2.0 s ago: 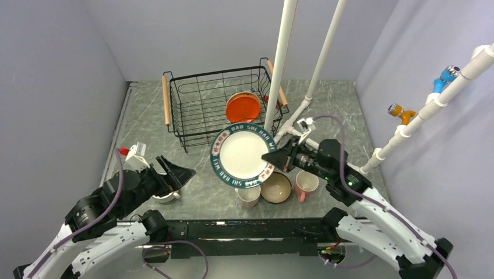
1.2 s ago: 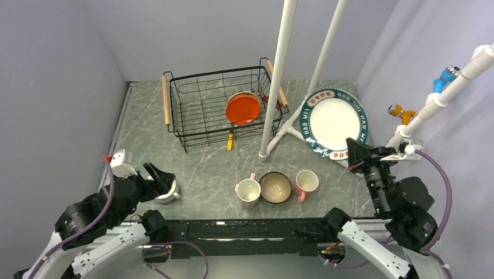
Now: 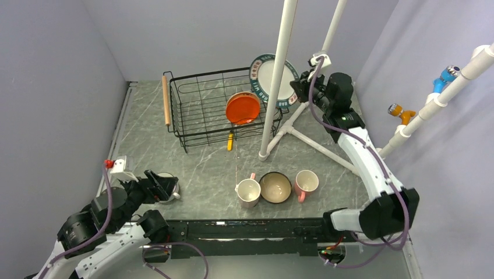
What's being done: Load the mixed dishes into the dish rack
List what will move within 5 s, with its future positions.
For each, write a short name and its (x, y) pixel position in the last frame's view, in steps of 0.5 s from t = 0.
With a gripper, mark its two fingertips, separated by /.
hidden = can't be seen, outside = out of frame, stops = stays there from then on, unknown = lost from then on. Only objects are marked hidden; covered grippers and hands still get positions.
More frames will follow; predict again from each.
white plate with green rim: (274, 80) (251, 86) (246, 90) (245, 95) (244, 103) (243, 107) stops
robot's left gripper: (157, 179)/(176, 177) (157, 179)/(176, 178) (158, 179)/(177, 177) (158, 179)/(177, 177) (158, 179)/(177, 177) (158, 179)/(177, 177) (158, 179)/(178, 177) (159, 179)/(178, 177) (160, 179)/(180, 177) (164, 180)/(186, 177) (192, 187)/(213, 187)
robot's right gripper: (291, 82)/(292, 82) (269, 82)/(269, 81) (261, 84)/(262, 84) (258, 87)/(258, 86) (255, 95)/(256, 94) (253, 99)/(253, 98) (253, 104)/(254, 99) (250, 106)/(257, 92) (264, 105)/(279, 89) (285, 116)/(305, 115) (277, 135)/(293, 133)

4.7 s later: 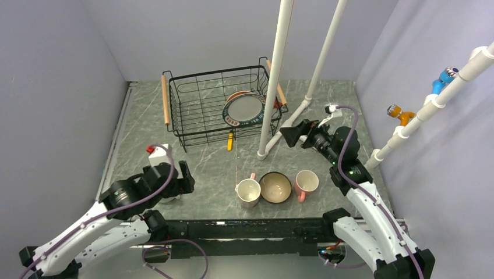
pale pink faceted mug: (248, 192) (248, 192) (248, 192) hidden hidden hidden (212, 179) (195, 167) (201, 159) (204, 155) (205, 155)
robot's left gripper: (170, 184)/(193, 181) (211, 185)/(230, 188) (243, 181)/(261, 194) (247, 189)/(259, 201) (251, 197)/(253, 199) (237, 196)/(238, 197) (210, 184)/(211, 184) (193, 171)/(193, 172) (204, 165)/(204, 166) stops
robot's right gripper: (281, 128)/(299, 125) (277, 137)/(293, 135) (279, 140)/(296, 138) (280, 143)/(298, 142) (280, 145)/(297, 144) (276, 149)/(292, 150) (270, 150)/(285, 151) (251, 165)/(263, 159) (216, 171)/(221, 167) (207, 154)/(210, 156) (206, 152)/(209, 154)

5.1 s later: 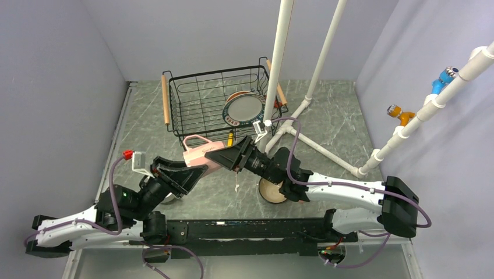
pale pink faceted mug: (205, 155) (196, 147) hidden hidden hidden hidden (197, 117) stops
robot's left gripper: (205, 161)/(208, 165) (179, 166)/(194, 171) (160, 174)/(184, 177) (155, 177)/(175, 180) (163, 176)/(185, 181) (160, 175)/(181, 180) (160, 175)/(181, 180) (160, 175)/(181, 180) (150, 164)/(171, 167) (166, 134)/(194, 136) (184, 109)/(207, 110)
robot's right gripper: (206, 154)/(210, 155) (201, 155)/(218, 147) (181, 134)/(201, 119) (184, 102)/(202, 91) (187, 113)/(203, 102) (190, 117)/(205, 107) (190, 118)/(205, 108) (189, 120)/(205, 109) (187, 117)/(206, 104) (231, 146)/(252, 131) (273, 151)/(297, 143)

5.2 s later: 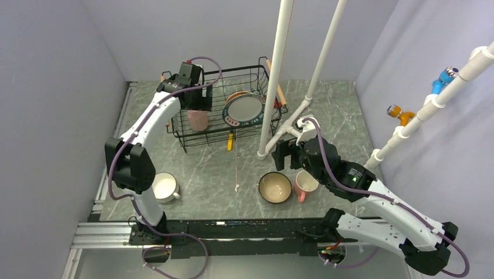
pale pink faceted mug: (197, 117) (198, 118) (196, 116) (192, 109) (190, 104) (189, 102) (190, 103) (190, 104) (190, 105) stops
robot's left gripper: (185, 108)/(207, 109) (186, 113)/(206, 114) (186, 111)/(203, 112) (183, 103)/(199, 102) (180, 97)/(195, 95) (179, 94)/(193, 91) (178, 99)/(192, 95) (177, 96)/(191, 92) (177, 95)/(191, 91) (178, 98)/(191, 94) (175, 100)/(195, 95)

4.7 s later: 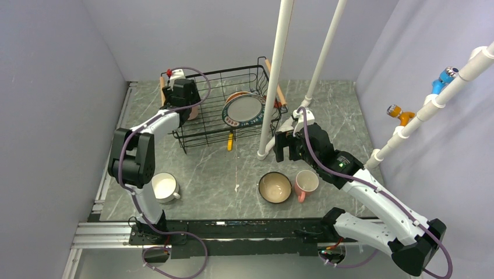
robot's left gripper: (176, 101)/(192, 96) (176, 101)/(196, 96) (176, 106)/(194, 98) (178, 108)/(192, 100) (179, 107)/(192, 99) (178, 105)/(190, 95) (178, 105)/(189, 94) (177, 105)/(188, 94) (176, 100)/(191, 87) (178, 100)/(195, 87) (188, 102)/(205, 91)
robot's right gripper: (275, 147)/(298, 141) (274, 149)/(297, 143) (274, 149)/(297, 143) (274, 149)/(297, 143) (274, 150)/(296, 144) (272, 151)/(294, 144) (274, 151)/(296, 145) (273, 151)/(295, 146) (273, 151)/(295, 146) (273, 151)/(295, 146) (283, 153)/(306, 152)

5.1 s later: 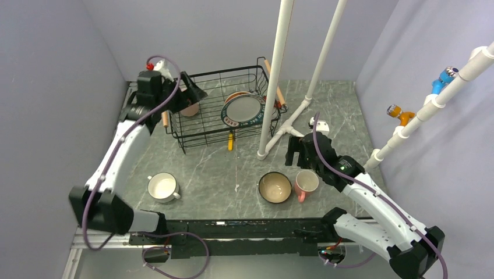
coral pink mug: (306, 184) (307, 183) (307, 181) (306, 181) (306, 181) (309, 171) (270, 162) (251, 157) (248, 157) (249, 159) (249, 161)
robot's left gripper: (189, 104)/(206, 95) (189, 140)/(204, 140) (190, 152)/(204, 154) (194, 155)/(206, 156) (193, 158)/(206, 159) (193, 158)/(205, 160) (202, 155)/(210, 158) (204, 149)/(213, 171) (220, 143)/(229, 170) (239, 149)/(246, 177) (243, 149)/(250, 177)
robot's right gripper: (287, 155)/(311, 157) (290, 166)/(313, 173) (301, 162)/(324, 170) (308, 175)/(322, 182) (313, 178)/(319, 181) (321, 172)/(323, 174) (290, 159)/(292, 161) (252, 159)/(252, 161) (250, 161)/(251, 163) (250, 165)/(250, 167) (251, 167)/(251, 169)

